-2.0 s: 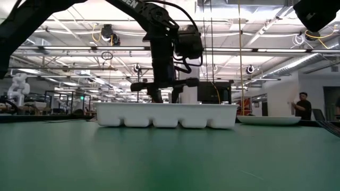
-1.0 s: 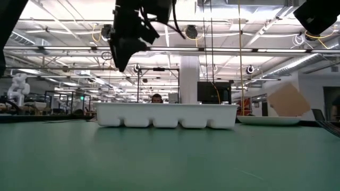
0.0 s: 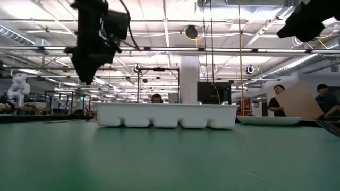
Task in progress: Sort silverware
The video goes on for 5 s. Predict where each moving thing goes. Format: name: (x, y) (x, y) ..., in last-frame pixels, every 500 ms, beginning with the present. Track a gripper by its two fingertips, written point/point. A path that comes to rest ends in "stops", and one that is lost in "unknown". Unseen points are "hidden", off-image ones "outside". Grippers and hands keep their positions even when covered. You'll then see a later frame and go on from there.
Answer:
metal fork: (69, 120) (69, 120) (69, 120) (69, 120) (69, 120) (75, 118) (97, 103) (129, 83) (146, 86) (160, 95) (162, 100)
robot's left gripper: (84, 82)/(89, 85) (76, 106)/(82, 108) (77, 114)/(83, 115) (77, 120)/(83, 121) (79, 122)/(82, 122) (81, 121)/(81, 121) (103, 102)/(103, 102) (138, 83)/(139, 83) (153, 81)/(153, 80) (168, 98)/(168, 98) (171, 100)/(171, 99)
robot's right gripper: (285, 28)/(278, 36) (265, 43)/(260, 47) (265, 46)/(260, 50) (265, 46)/(260, 50) (265, 46)/(260, 49) (265, 46)/(260, 49) (266, 46)/(260, 50) (267, 46)/(262, 50) (265, 42)/(259, 47) (263, 38)/(257, 42) (263, 37)/(257, 41)

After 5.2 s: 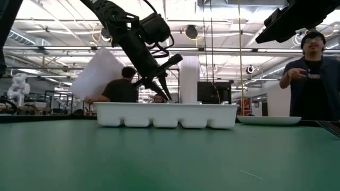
robot's left gripper: (170, 101)/(170, 100) (168, 107)/(169, 107) (166, 112)/(171, 110) (175, 98)/(182, 93) (127, 71)/(132, 68) (38, 58)/(37, 56) outside outside outside outside outside
robot's right gripper: (263, 37)/(257, 41) (263, 37)/(257, 41) (263, 37)/(257, 41) (263, 37)/(257, 42) (270, 41)/(264, 46) (279, 45)/(272, 52) (282, 44)/(276, 51) (282, 44)/(276, 51) (282, 44)/(276, 51) (282, 44)/(276, 51) (281, 41)/(274, 49)

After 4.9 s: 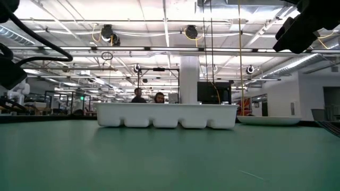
metal fork: hidden hidden hidden (149, 49) (161, 73) (164, 98) hidden hidden hidden hidden hidden
robot's left gripper: outside outside (55, 58)/(56, 58) (156, 51)/(156, 51) (166, 75)/(167, 75) (165, 96)/(166, 95) (166, 109)/(167, 108) (163, 113)/(170, 110) (174, 86)/(182, 82) (200, 65)/(205, 62) (219, 43)/(226, 36)
robot's right gripper: (281, 42)/(274, 49) (280, 40)/(274, 48) (280, 40)/(274, 48) (280, 40)/(274, 48) (281, 40)/(274, 48) (271, 45)/(265, 50) (259, 51)/(254, 54) (260, 52)/(255, 56) (264, 55)/(259, 58) (337, 75)/(329, 82) outside

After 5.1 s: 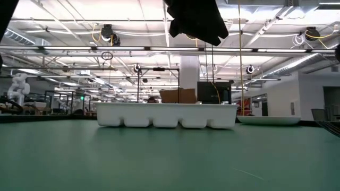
metal fork: hidden hidden hidden (325, 72) (287, 72) (269, 67) (258, 66) (231, 56) (192, 45) (166, 76) (166, 87)
robot's left gripper: (219, 43)/(226, 36) (220, 42)/(227, 35) (222, 41)/(229, 33) (240, 46)/(252, 36) (251, 50)/(262, 38) (246, 50)/(256, 39) (247, 46)/(249, 44) (232, 39)/(232, 39) (197, 39)/(197, 39) (175, 75)/(175, 75) (179, 100)/(179, 100)
robot's right gripper: outside outside outside (324, 67)/(324, 67) (268, 55)/(268, 55) (249, 48)/(249, 48) (248, 47)/(248, 47) (253, 29)/(253, 37) (271, 16)/(268, 28) (274, 21)/(270, 31) (276, 28)/(273, 37)

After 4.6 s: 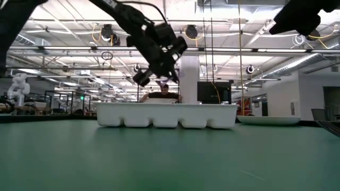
metal fork: (165, 81) (167, 88) (168, 95) (170, 102) hidden hidden hidden hidden hidden hidden hidden
robot's left gripper: (177, 82)/(177, 82) (177, 103)/(177, 103) (174, 105)/(175, 104) (168, 99)/(174, 95) (191, 80)/(195, 77) (184, 86)/(189, 85) (182, 98)/(186, 98) (181, 102)/(185, 103) (177, 104)/(180, 105) (177, 105)/(177, 105) (168, 85)/(168, 85)
robot's right gripper: (274, 22)/(270, 32) (276, 28)/(273, 37) (276, 28)/(273, 37) (276, 28)/(273, 37) (272, 26)/(270, 35) (259, 25)/(257, 33) (257, 28)/(256, 35) (257, 28)/(256, 35) (258, 28)/(257, 35) stops

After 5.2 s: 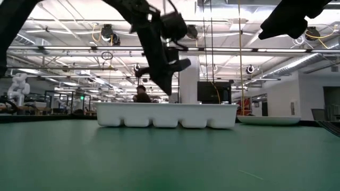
robot's left gripper: (170, 93)/(170, 93) (166, 101)/(174, 99) (164, 109)/(173, 108) (165, 113)/(173, 112) (173, 107)/(173, 107) (170, 99)/(171, 99) (174, 98)/(174, 98) (173, 104)/(173, 104) (166, 110)/(168, 110) (161, 100)/(168, 97) (175, 64)/(181, 61)
robot's right gripper: (261, 29)/(259, 38) (261, 29)/(259, 37) (261, 29)/(259, 37) (261, 29)/(259, 37) (262, 29)/(260, 37) (262, 30)/(260, 38) (273, 35)/(270, 44) (284, 33)/(279, 43) (279, 31)/(275, 41) (278, 32)/(274, 42) (282, 33)/(278, 45)

